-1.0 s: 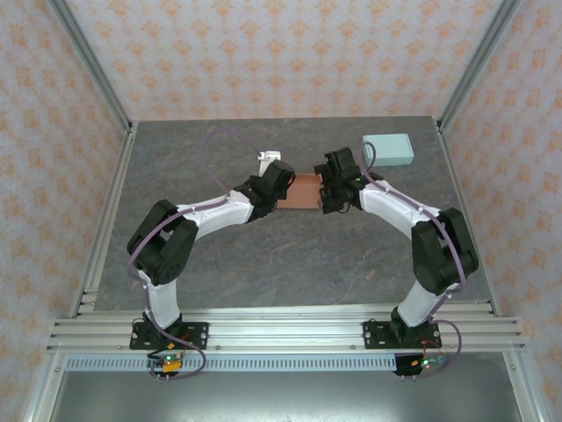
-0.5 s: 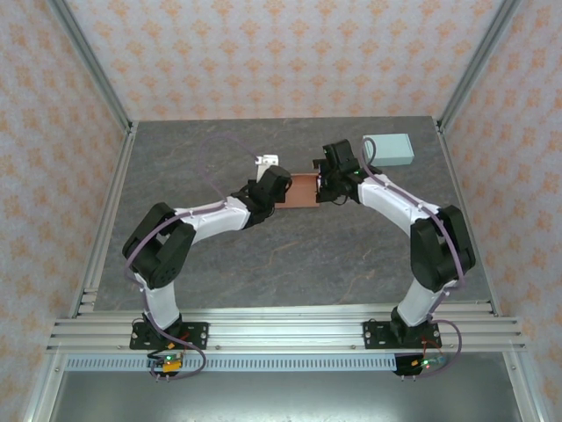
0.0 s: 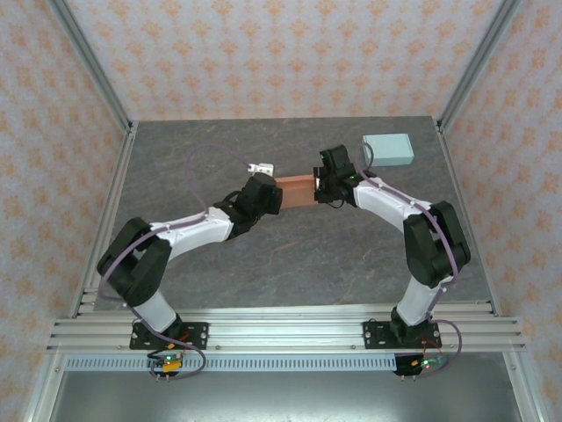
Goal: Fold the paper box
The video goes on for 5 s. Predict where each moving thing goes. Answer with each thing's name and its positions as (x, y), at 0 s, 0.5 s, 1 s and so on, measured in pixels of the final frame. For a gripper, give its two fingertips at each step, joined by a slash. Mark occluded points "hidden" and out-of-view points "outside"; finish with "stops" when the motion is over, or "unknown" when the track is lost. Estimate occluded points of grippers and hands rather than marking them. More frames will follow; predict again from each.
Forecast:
salmon pink paper box: (293, 192) (292, 191) (293, 191) (295, 190) (293, 189) (294, 189) (300, 201) stops
robot's left gripper: (264, 189)/(276, 191) (258, 172)/(274, 171) (258, 186)/(270, 185) (258, 183)/(269, 183) (257, 183)/(268, 182) (257, 182)/(269, 181) (257, 210)/(271, 214) (199, 167)/(235, 171) (169, 203)/(201, 202) (170, 202)/(201, 200) (170, 199)/(201, 197)
robot's right gripper: (316, 176)/(317, 190) (315, 176)/(316, 189) (315, 176)/(315, 190) (318, 171)/(321, 189) (311, 166)/(315, 184) (316, 186)/(321, 205) (363, 160)/(372, 186) (385, 148)/(421, 160) (387, 205)/(418, 213) (380, 196)/(409, 203) (380, 192)/(409, 199)

